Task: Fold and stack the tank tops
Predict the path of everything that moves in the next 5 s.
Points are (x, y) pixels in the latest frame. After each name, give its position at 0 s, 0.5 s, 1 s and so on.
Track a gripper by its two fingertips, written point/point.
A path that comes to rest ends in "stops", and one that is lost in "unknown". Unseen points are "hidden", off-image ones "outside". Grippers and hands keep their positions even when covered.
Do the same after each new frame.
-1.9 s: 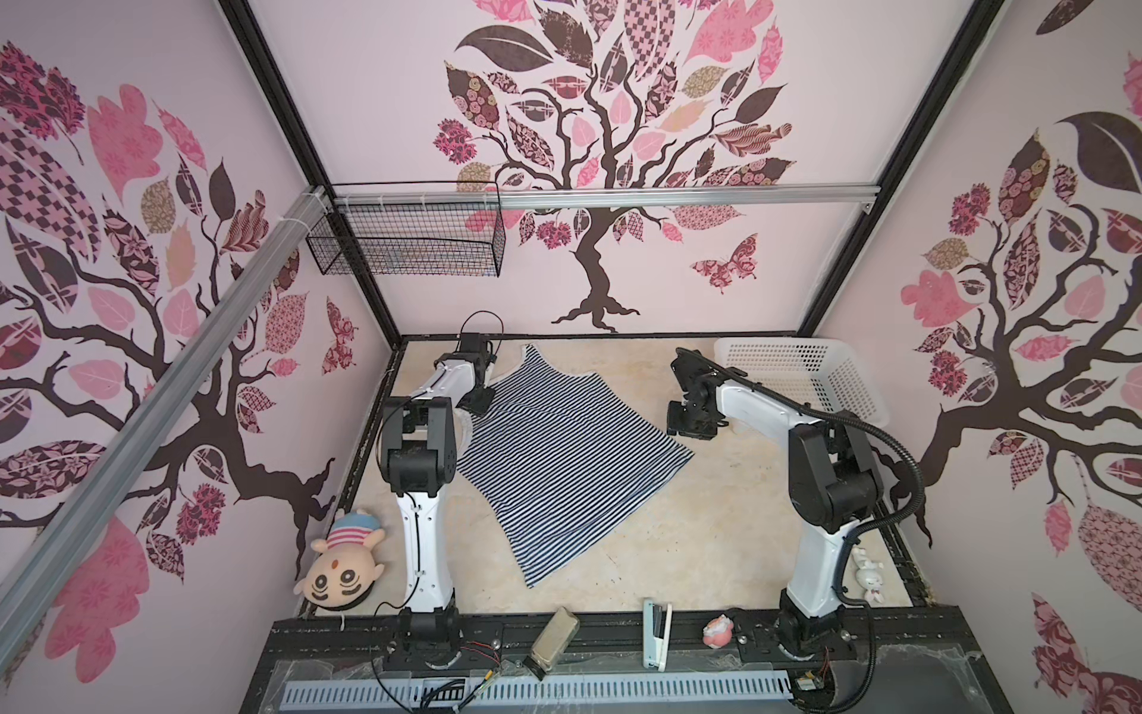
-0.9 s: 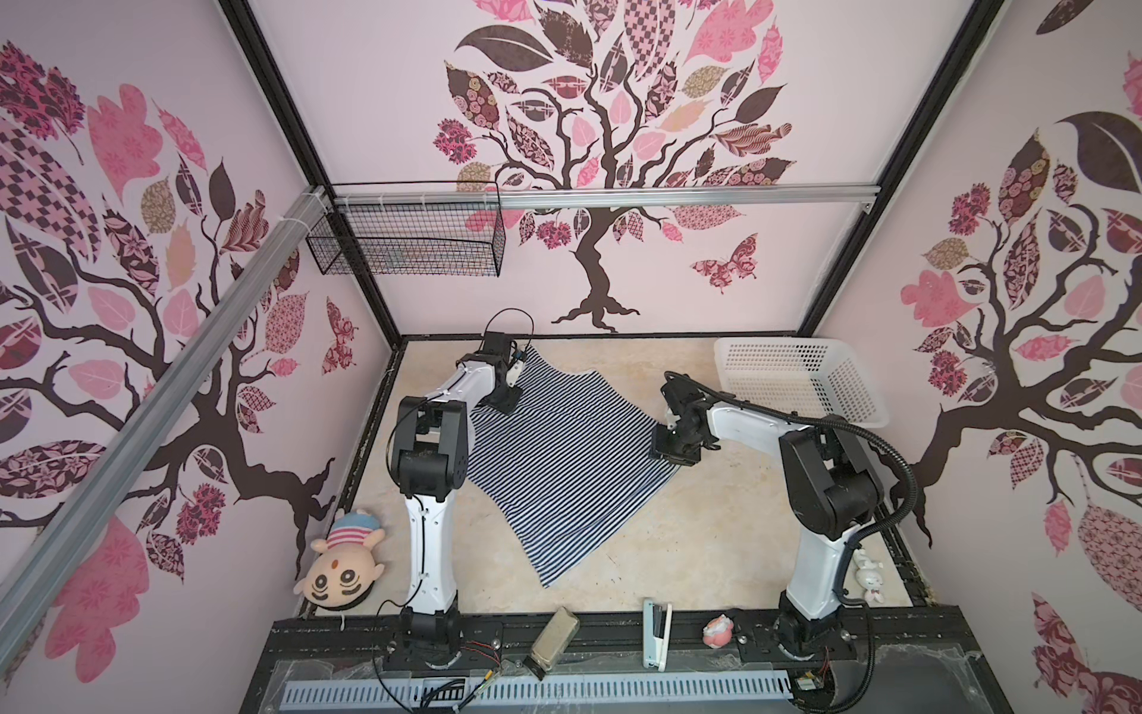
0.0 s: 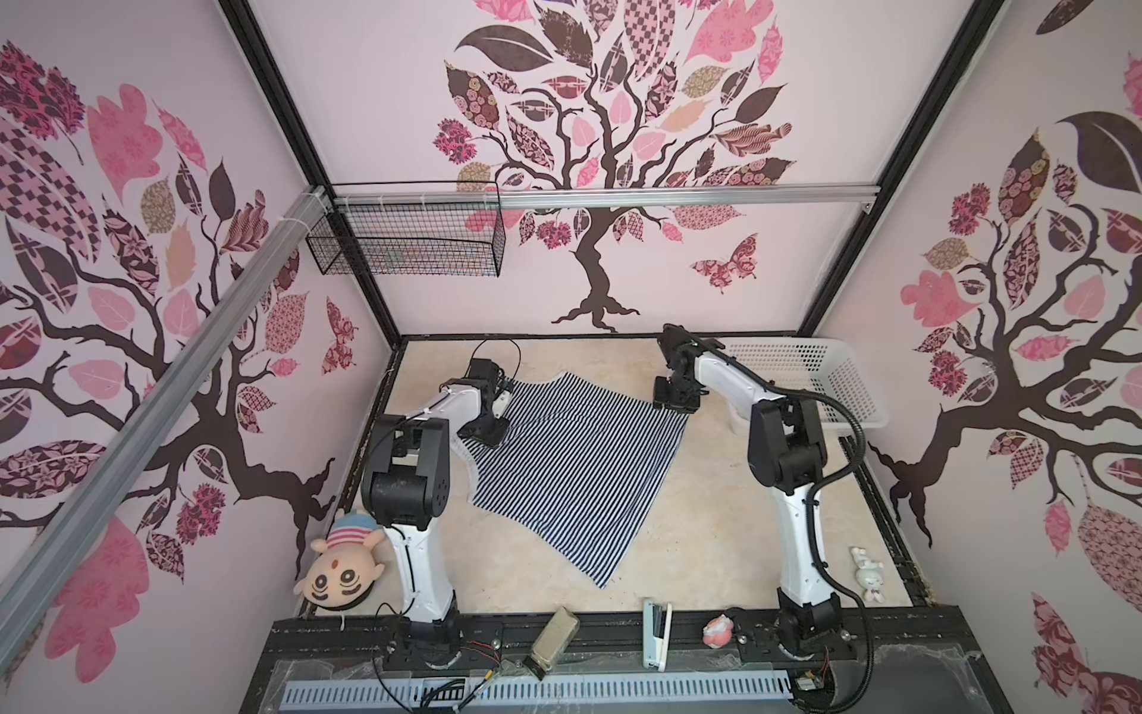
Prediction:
navy and white striped tank top: (575, 464) (575, 464) (576, 459) (580, 447) stops
left gripper: (489, 446)/(498, 441) (498, 415)/(508, 410) (501, 395)/(512, 390) (495, 393)/(506, 387) (490, 391)/(501, 384) (503, 444)/(514, 435) (515, 492)/(526, 482) (519, 513)/(529, 504) (518, 523)/(529, 514) (516, 530)/(529, 520) (514, 535)/(528, 525)
right gripper: (657, 407)/(667, 411) (654, 427)/(667, 432) (651, 436)/(665, 441) (647, 429)/(661, 433) (643, 421)/(656, 425) (649, 464)/(662, 470) (657, 502)/(670, 508) (663, 511)/(675, 515) (669, 516)/(682, 520) (676, 521)/(689, 525) (682, 524)/(694, 528)

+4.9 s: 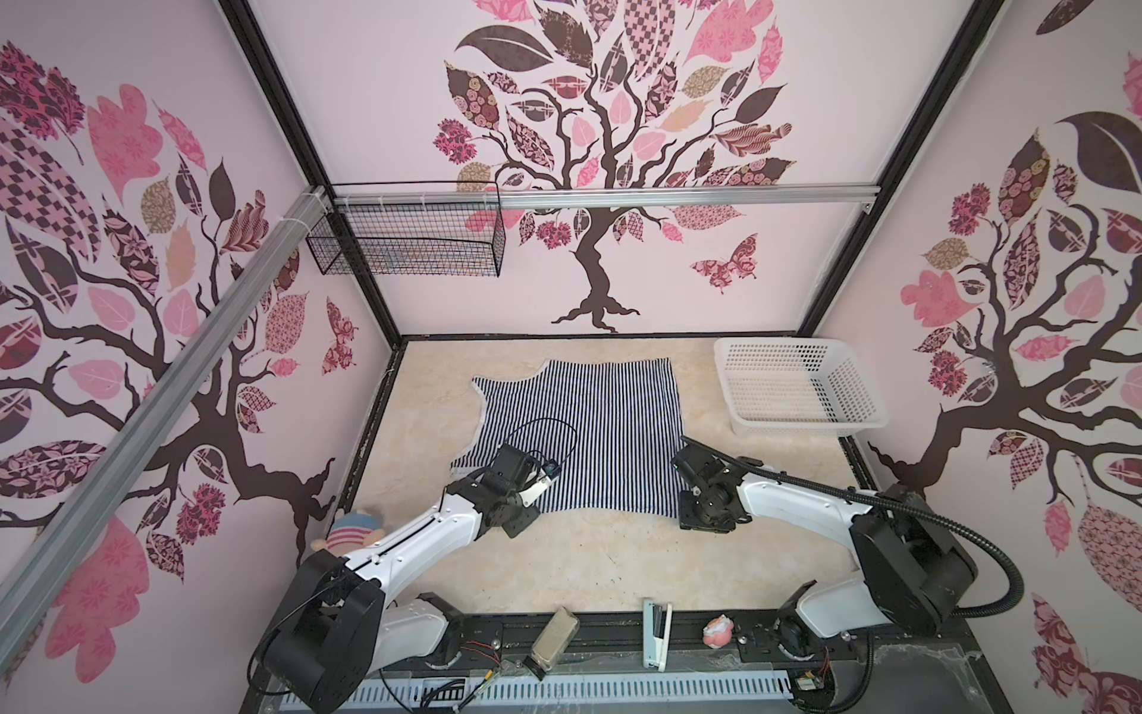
left gripper: (514, 535)/(528, 525) (514, 535)/(529, 524) (516, 534)/(530, 523) (519, 536)/(533, 525) (525, 536)/(538, 524) (524, 536)/(536, 525) (521, 542)/(531, 533) (522, 539)/(530, 533) (525, 527)/(534, 522) (527, 505)/(535, 500) (530, 483)/(537, 477)
right gripper: (682, 525)/(694, 528) (680, 522)/(693, 526) (674, 516)/(686, 521) (671, 514)/(682, 519) (672, 514)/(682, 519) (674, 513)/(682, 517) (679, 513)/(686, 517) (682, 510)/(690, 514) (683, 502)/(690, 506) (681, 487)/(688, 491) (679, 472)/(686, 476)

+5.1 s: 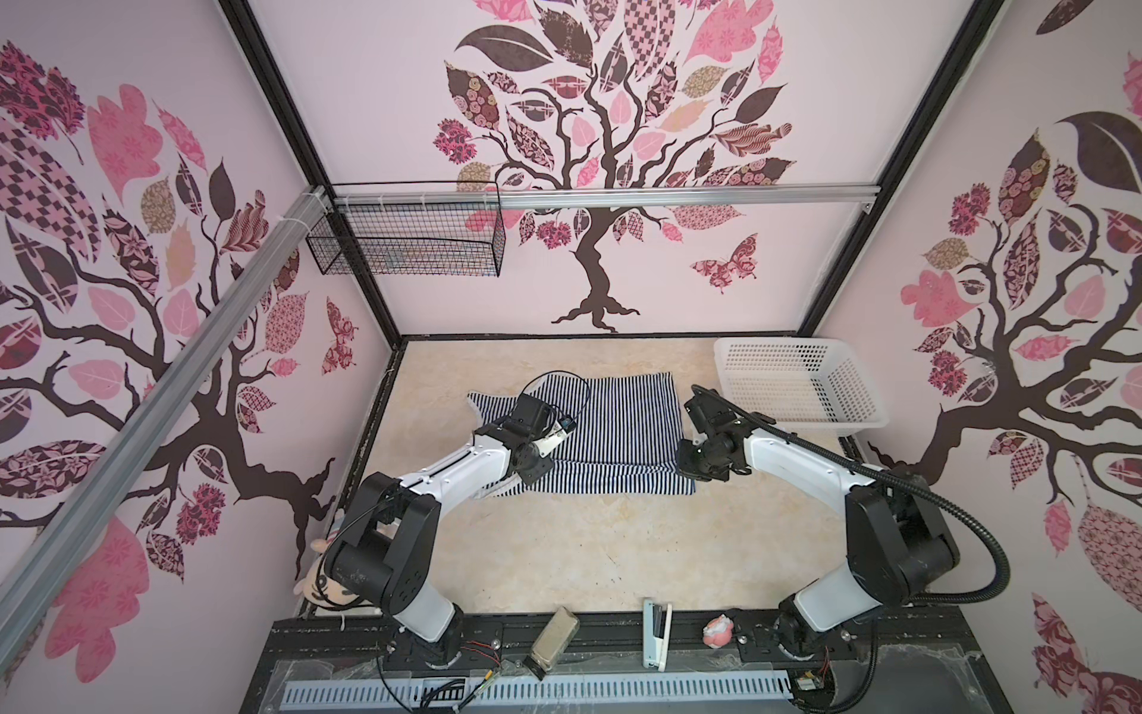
left gripper: (530, 478)/(537, 473) (534, 472)/(541, 467) (535, 468)/(542, 463) (530, 463)/(538, 457) (513, 459)/(523, 453) (496, 456)/(508, 449) (470, 491)/(482, 482) (448, 527)/(459, 516) (450, 523)/(459, 515) (451, 512)/(459, 504) (453, 496)/(460, 488)

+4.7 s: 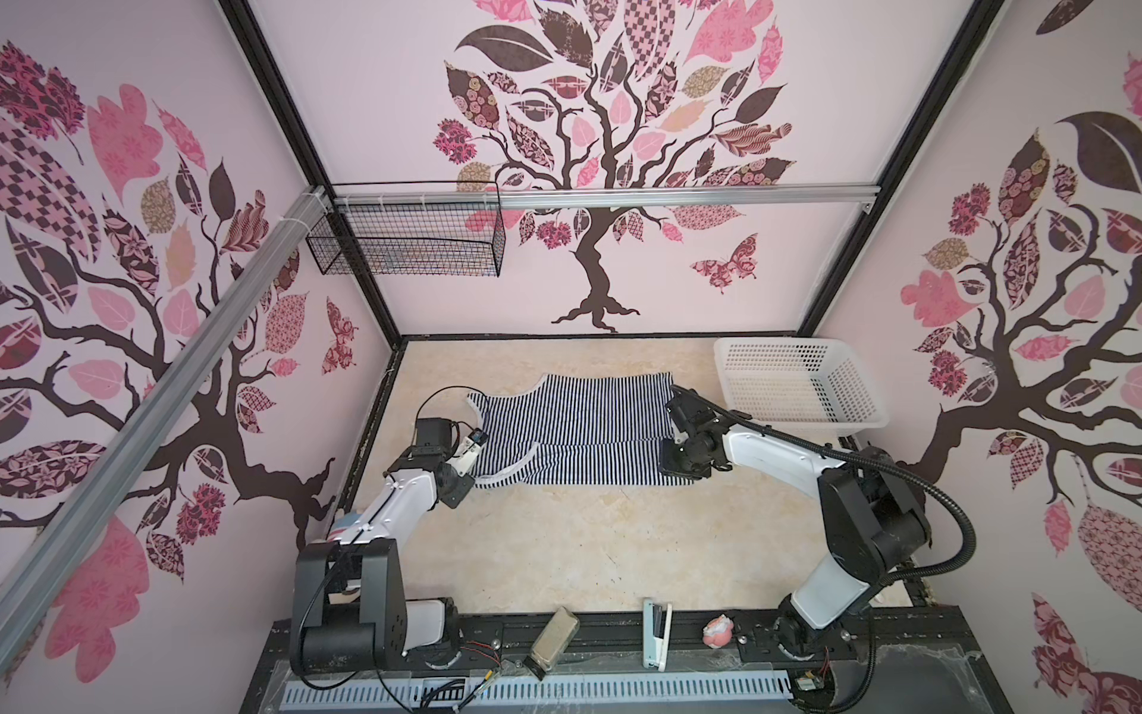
navy and white striped tank top: (583, 434) (583, 434) (585, 432) (587, 434) (587, 434) (587, 434) (587, 434) (588, 444) (588, 456) (589, 466) (593, 467)
left gripper: (451, 505)/(459, 498) (453, 489)/(460, 482) (453, 487)/(460, 480) (450, 487)/(457, 480) (484, 466)/(494, 457) (480, 482)/(491, 475) (462, 482)/(471, 475) (455, 499)/(464, 492) (450, 520)/(459, 513) (452, 528)/(461, 521) (481, 481)/(492, 474)
right gripper: (662, 469)/(673, 475) (664, 469)/(674, 475) (671, 468)/(682, 473) (674, 468)/(685, 473) (673, 461)/(685, 468) (667, 468)/(678, 473) (670, 471)/(681, 476) (676, 487)/(687, 492) (682, 506)/(693, 511) (686, 513)/(697, 519) (679, 474)/(692, 479)

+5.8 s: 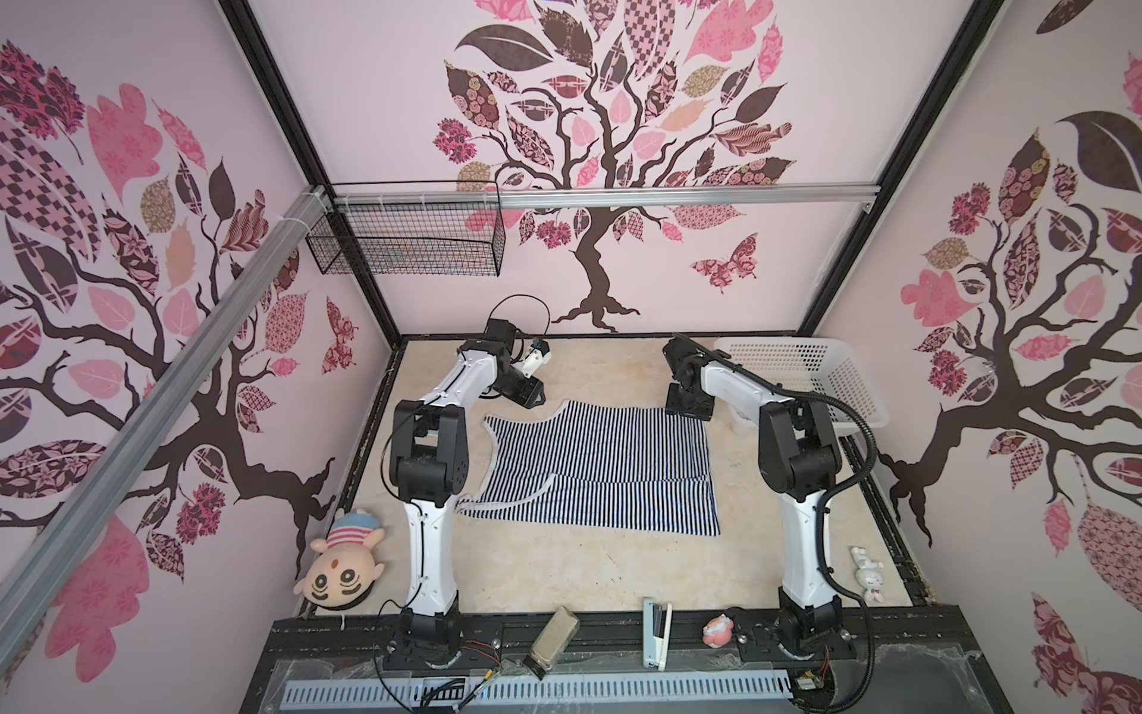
left gripper: (528, 407)/(541, 400) (549, 403)/(561, 397) (558, 402)/(570, 396) (563, 403)/(574, 398) (562, 407)/(571, 403) (558, 403)/(565, 400) (554, 413)/(561, 409) (549, 432)/(556, 428) (548, 450)/(555, 444) (550, 461)/(557, 456) (540, 461)/(552, 455)
right gripper: (669, 411)/(683, 416) (674, 400)/(688, 405) (674, 400)/(688, 405) (673, 402)/(686, 407) (674, 404)/(683, 409) (682, 407)/(689, 410) (690, 420)/(698, 423) (693, 438)/(700, 441) (694, 453)/(701, 457) (695, 465)/(703, 468) (701, 466)/(712, 471)

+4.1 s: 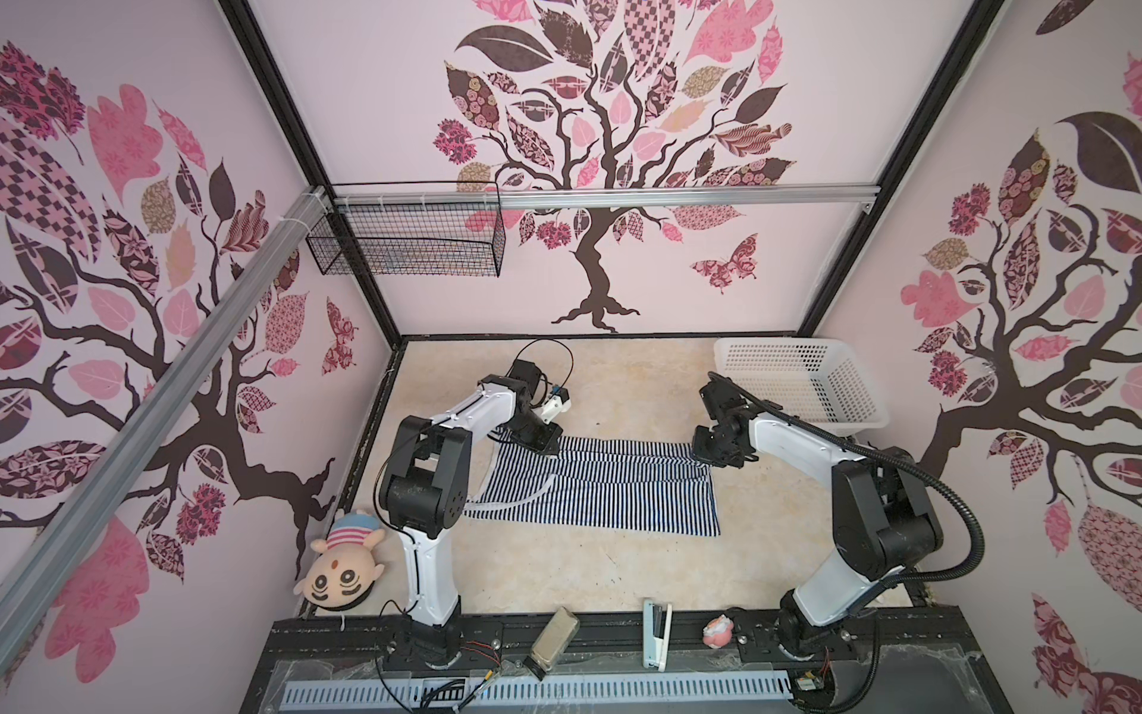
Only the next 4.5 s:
navy and white striped tank top: (598, 482) (598, 484) (598, 486) (598, 486) (598, 486) (598, 486) (595, 482) (591, 474) (586, 464) (585, 462)
left gripper: (550, 453)/(557, 448) (550, 464)/(557, 459) (537, 461)/(550, 453) (541, 457)/(553, 450) (536, 452)/(548, 446) (521, 439)/(532, 434) (509, 431)/(517, 425) (505, 414)/(513, 409) (503, 398)/(511, 393) (508, 447)/(520, 440)

